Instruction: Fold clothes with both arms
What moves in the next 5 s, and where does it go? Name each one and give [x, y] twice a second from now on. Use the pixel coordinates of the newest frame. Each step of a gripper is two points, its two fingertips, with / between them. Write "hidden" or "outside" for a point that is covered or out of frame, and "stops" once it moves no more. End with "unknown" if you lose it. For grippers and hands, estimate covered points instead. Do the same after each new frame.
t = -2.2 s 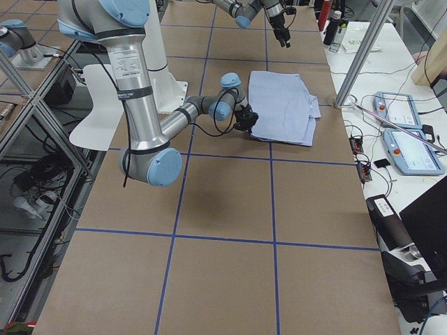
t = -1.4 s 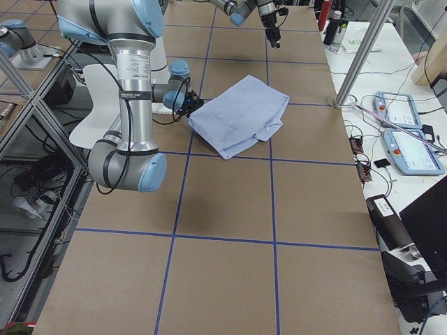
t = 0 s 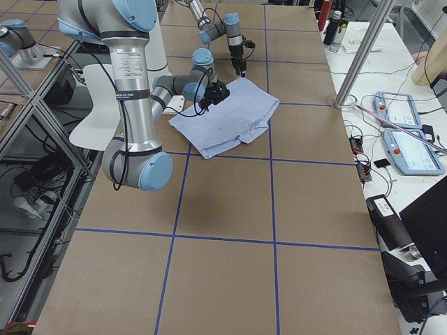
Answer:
light blue shirt: [226, 117] [226, 117] [227, 115] [231, 111] [247, 102] [255, 97] stops
robot's left gripper: [239, 76]/[244, 78] [239, 78]/[242, 80] [240, 80]/[241, 80] [252, 76]/[252, 76] [281, 72]/[281, 72] [295, 73]/[297, 74] [293, 66]/[297, 69] [283, 58]/[287, 59] [279, 54]/[282, 55] stops
robot's right gripper: [221, 101]/[207, 110] [224, 102]/[210, 112] [224, 103]/[210, 113] [224, 103]/[211, 113] [227, 104]/[213, 114] [231, 104]/[218, 114] [225, 100]/[212, 110] [216, 101]/[202, 108] [215, 100]/[200, 106] [214, 103]/[200, 108] [214, 106]/[200, 111]

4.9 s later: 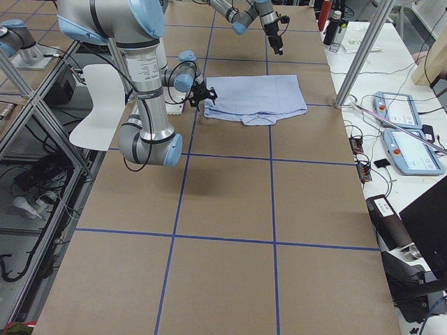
robot's left gripper: [277, 55]/[281, 56] [277, 55]/[281, 56] [277, 55]/[281, 56] [277, 55]/[281, 56] [252, 61]/[257, 61] [221, 72]/[226, 72] [210, 75]/[216, 75] [209, 77]/[216, 77] [209, 79]/[216, 78] [203, 78]/[211, 78] [202, 79]/[209, 79]
robot's right gripper: [214, 105]/[200, 111] [214, 107]/[201, 112] [213, 107]/[202, 111] [208, 108]/[208, 109] [208, 105]/[208, 105] stops

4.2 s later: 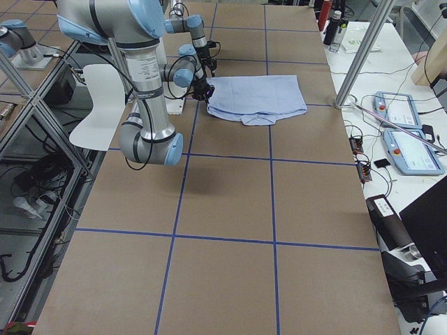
robot's left gripper: [207, 78]/[214, 78] [202, 79]/[210, 79] [202, 79]/[209, 79] [203, 79]/[210, 79] [204, 79]/[210, 79] [205, 79]/[210, 79] [206, 79]/[210, 79] [208, 79]/[208, 79] [209, 75]/[209, 75] [215, 69]/[215, 69] [226, 64]/[226, 64]
robot's right gripper: [208, 104]/[208, 104] [208, 104]/[208, 104] [209, 104]/[208, 104] [209, 104]/[208, 104] [208, 104]/[208, 104] [208, 103]/[208, 103] [208, 103]/[208, 103] [208, 103]/[208, 103] [209, 100]/[209, 101] [218, 97]/[217, 97] [232, 94]/[232, 94]

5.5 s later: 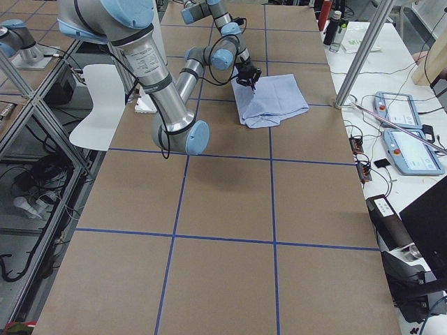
light blue shirt: [267, 99] [272, 97] [278, 96] [284, 96] [290, 96] stops
robot's left gripper: [239, 60]/[239, 60] [259, 58]/[259, 58] [274, 60]/[274, 60] [288, 62]/[288, 62] [298, 58]/[298, 58] [303, 64]/[303, 64] [304, 68]/[304, 67] [300, 63]/[308, 62] [283, 50]/[288, 51] [266, 31]/[265, 34] [262, 14]/[258, 18]
robot's right gripper: [255, 90]/[254, 90] [281, 84]/[281, 84] [294, 87]/[293, 87] [297, 91]/[297, 91] [305, 88]/[304, 88] [308, 94]/[307, 94] [313, 95]/[308, 97] [318, 88]/[304, 95] [301, 97]/[287, 107] [281, 124]/[272, 139] [257, 171]/[256, 191]

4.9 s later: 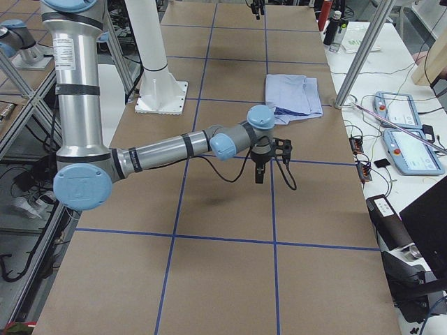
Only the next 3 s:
robot's left gripper: [263, 17]/[259, 21] [260, 4]/[255, 9] [258, 0]/[252, 7] [257, 0]/[252, 7] outside/[249, 5] outside/[249, 1] outside/[249, 1]
robot's right gripper: [263, 161]/[261, 180] [240, 194]/[242, 216] [236, 197]/[237, 219] [233, 196]/[234, 219] [231, 199]/[230, 222] [230, 198]/[230, 221] [233, 195]/[232, 218]

